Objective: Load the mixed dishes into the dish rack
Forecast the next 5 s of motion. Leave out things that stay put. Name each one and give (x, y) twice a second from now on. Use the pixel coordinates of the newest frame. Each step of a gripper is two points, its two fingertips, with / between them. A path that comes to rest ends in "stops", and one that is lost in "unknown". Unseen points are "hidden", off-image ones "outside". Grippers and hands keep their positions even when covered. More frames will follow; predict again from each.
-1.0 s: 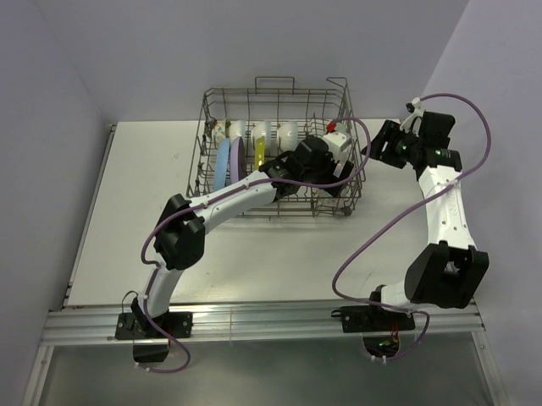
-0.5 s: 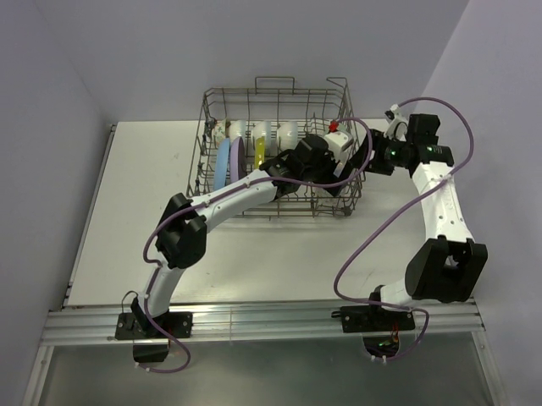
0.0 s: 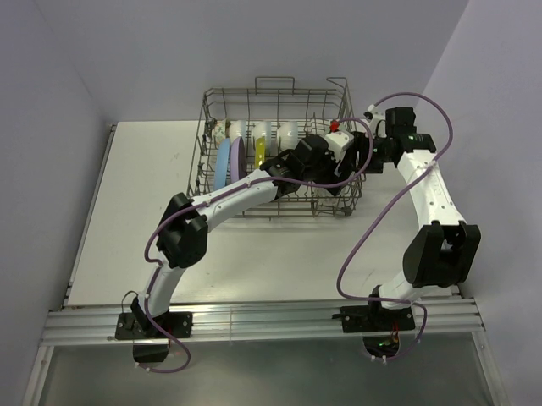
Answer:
robot's left gripper: (325, 166)/(347, 184) (326, 164)/(348, 182) (325, 163)/(346, 179) (324, 164)/(345, 182) (324, 164)/(343, 181) (325, 166)/(343, 182) (324, 169)/(341, 186) (323, 181)/(339, 196) (319, 157)/(339, 173) (307, 158)/(325, 170) (309, 173)/(324, 187)
robot's right gripper: (339, 170)/(355, 171) (341, 168)/(357, 170) (341, 166)/(357, 167) (339, 167)/(356, 168) (339, 167)/(356, 167) (339, 168)/(356, 167) (339, 168)/(356, 167) (341, 169)/(358, 167) (344, 168)/(362, 167) (350, 154)/(365, 153) (353, 148)/(369, 146)

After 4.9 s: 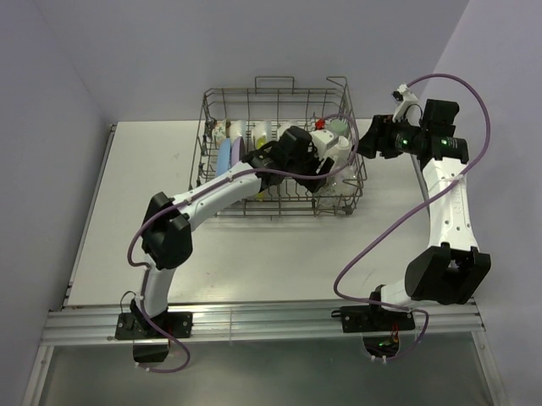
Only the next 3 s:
robot's left gripper: (309, 170)/(324, 183) (309, 179)/(323, 192) (311, 179)/(328, 192) (302, 156)/(324, 168) (294, 124)/(321, 136) (216, 112)/(250, 119) (201, 136)/(234, 138)
robot's right gripper: (353, 147)/(369, 146) (346, 158)/(362, 156) (340, 166)/(356, 164) (351, 155)/(368, 153) (361, 135)/(382, 133) (380, 129)/(411, 134) (389, 143)/(422, 149)

